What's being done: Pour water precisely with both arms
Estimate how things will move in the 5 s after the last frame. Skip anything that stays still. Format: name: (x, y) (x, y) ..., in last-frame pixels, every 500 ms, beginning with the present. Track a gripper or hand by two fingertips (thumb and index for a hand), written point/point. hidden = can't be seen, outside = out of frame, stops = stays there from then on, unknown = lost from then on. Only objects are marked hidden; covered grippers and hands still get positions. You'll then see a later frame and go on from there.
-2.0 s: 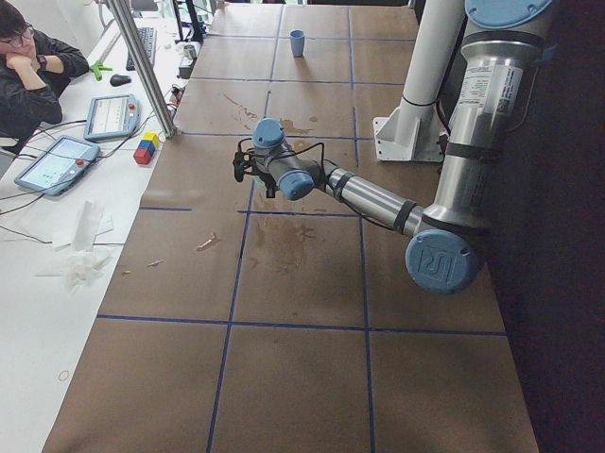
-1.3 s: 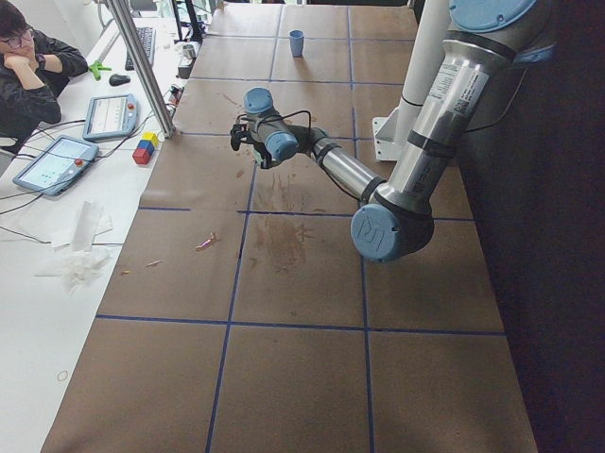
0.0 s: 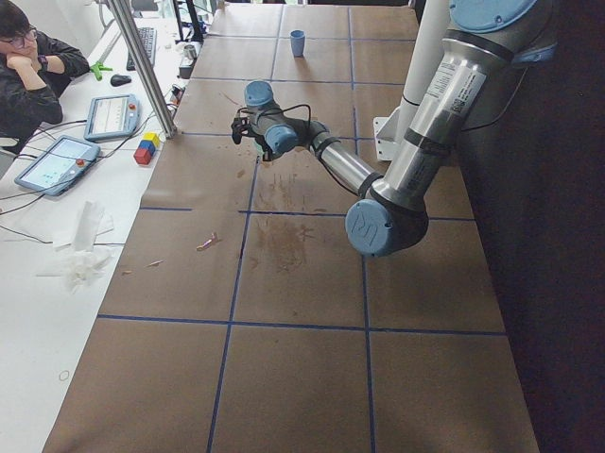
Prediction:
light green bowl: (267, 147) (274, 135) (282, 131) (291, 132) (297, 132) stops
human hand on the left: (9, 56)/(16, 54) (9, 56)/(16, 54) (9, 56)/(16, 54) (9, 56)/(16, 54) (9, 56)/(16, 54) (9, 56)/(16, 54) (12, 54)/(21, 53) (18, 52)/(30, 52) (21, 48)/(33, 44) (21, 45)/(33, 36) (23, 46)/(36, 37)
human hand on the right: (33, 45)/(23, 54) (33, 45)/(23, 54) (33, 45)/(23, 54) (33, 45)/(23, 54) (33, 45)/(23, 54) (33, 45)/(23, 54) (33, 49)/(22, 56) (32, 55)/(20, 61) (25, 59)/(13, 62) (16, 60)/(3, 62) (14, 60)/(1, 62)
robot's left gripper: (271, 160)/(271, 159) (279, 145)/(278, 144) (290, 138)/(290, 138) (297, 142)/(297, 141) (300, 143)/(300, 142) (301, 147)/(300, 141) (296, 148)/(295, 134) (288, 150)/(287, 131) stops
robot's right gripper: (315, 6)/outside (315, 6)/outside (315, 6)/outside (315, 6)/outside (315, 6)/outside (315, 6)/outside (312, 5)/outside (311, 3)/outside (307, 4)/outside (311, 20)/(309, 15) (313, 30)/(311, 24)

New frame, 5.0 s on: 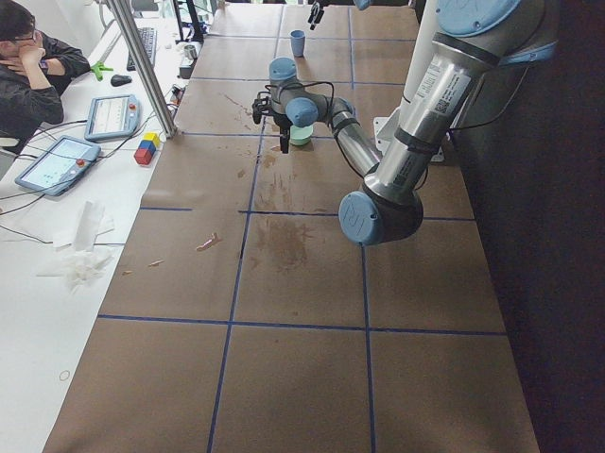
blue cup: (297, 43) (297, 43) (297, 43) (297, 43) (297, 43) (296, 43) (296, 43) (295, 41) (293, 39) (290, 40) (280, 57)
human hand on the left: (23, 46)/(36, 37) (23, 46)/(36, 37) (23, 46)/(36, 37) (23, 46)/(36, 37) (23, 47)/(37, 37) (23, 48)/(37, 38) (23, 49)/(38, 40) (23, 50)/(36, 45) (21, 51)/(33, 51) (19, 52)/(30, 52) (16, 53)/(28, 53)
human hand on the right: (14, 59)/(1, 62) (15, 59)/(2, 62) (14, 59)/(1, 61) (13, 58)/(1, 59) (13, 58)/(1, 59) (16, 59)/(4, 60) (20, 60)/(8, 61) (24, 60)/(12, 62) (30, 57)/(19, 60) (37, 43)/(28, 51) (36, 38)/(27, 44)
robot's right gripper: (313, 31)/(311, 25) (311, 39)/(309, 32) (308, 46)/(307, 37) (305, 52)/(303, 42) (301, 51)/(300, 41) (299, 53)/(298, 43) (299, 53)/(298, 43) (298, 50)/(296, 42) (296, 47)/(293, 40) (290, 52)/(287, 43) (279, 68)/(276, 58)

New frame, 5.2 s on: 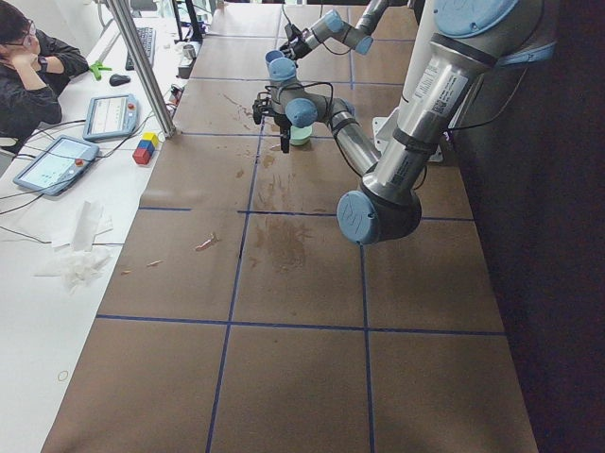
robot's right gripper: (280, 80)/(277, 68) (293, 97)/(289, 81) (293, 105)/(289, 88) (292, 105)/(287, 87) stops

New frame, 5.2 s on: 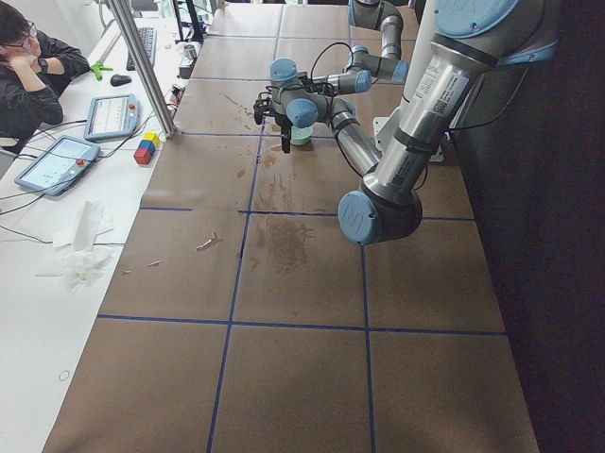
blue cup: hidden hidden hidden hidden (282, 59) (286, 55) (292, 48) (295, 49) stops
robot's right gripper: (294, 100)/(287, 87) (293, 98)/(287, 83) (292, 98)/(285, 81) (288, 90)/(283, 73) (285, 79)/(283, 65) (286, 66)/(285, 54) (294, 58)/(293, 48) (296, 58)/(295, 49) stops

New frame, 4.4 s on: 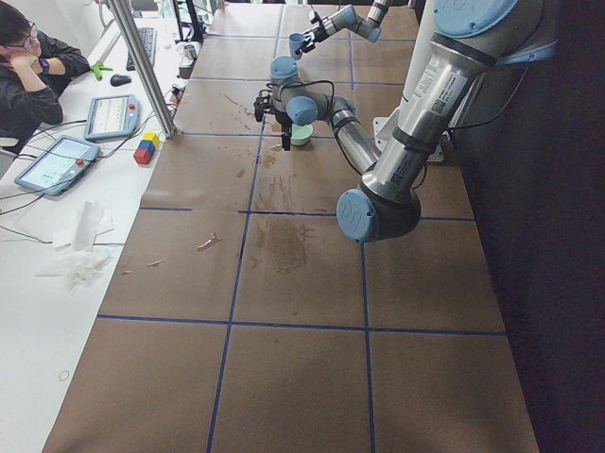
human hand on the left: (13, 57)/(24, 55) (13, 57)/(24, 55) (13, 57)/(24, 55) (13, 57)/(24, 55) (13, 57)/(24, 55) (13, 56)/(24, 54) (13, 56)/(24, 54) (13, 54)/(24, 52) (11, 50)/(24, 44) (10, 45)/(24, 36) (14, 44)/(29, 36)
human hand on the right: (35, 38)/(27, 43) (35, 38)/(27, 43) (35, 38)/(27, 43) (35, 38)/(27, 43) (35, 38)/(27, 43) (35, 38)/(28, 44) (36, 38)/(28, 44) (35, 42)/(27, 47) (30, 53)/(21, 58) (26, 64)/(15, 68) (22, 63)/(11, 67)
robot's left gripper: (288, 150)/(289, 131) (288, 150)/(289, 131) (288, 150)/(289, 131) (288, 150)/(289, 131) (290, 149)/(291, 131) (295, 146)/(294, 128) (297, 143)/(296, 125) (298, 142)/(296, 125) (302, 148)/(299, 131) (303, 149)/(300, 134) (302, 145)/(302, 141)
robot's right gripper: (298, 55)/(296, 47) (299, 55)/(297, 47) (299, 55)/(298, 46) (302, 47)/(300, 40) (302, 38)/(300, 30) (292, 16)/(290, 9) outside (302, 0)/outside stops

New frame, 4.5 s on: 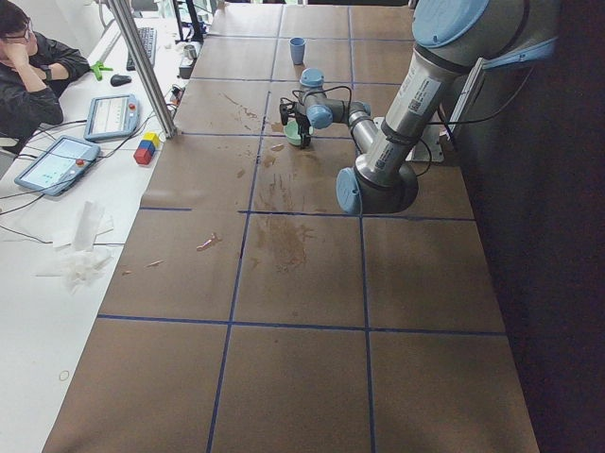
light green bowl: (299, 133) (295, 131) (292, 129) (286, 134) (276, 154) (270, 180) (274, 217) hidden hidden hidden hidden
human hand on the left: (9, 44)/(24, 35) (14, 44)/(29, 36) (19, 44)/(35, 38) stops
human hand on the right: (26, 65)/(14, 69) (22, 63)/(10, 67) (19, 62)/(6, 65) (16, 60)/(3, 63) stops
robot's left gripper: (303, 149)/(300, 134) (302, 145)/(302, 141) (298, 141)/(298, 140) (290, 143)/(290, 142) (277, 167)/(277, 166) (272, 201)/(272, 200) (275, 235)/(275, 234) (276, 257)/(276, 256) (273, 262)/(273, 261) (271, 267)/(271, 266) (276, 267)/(276, 266)

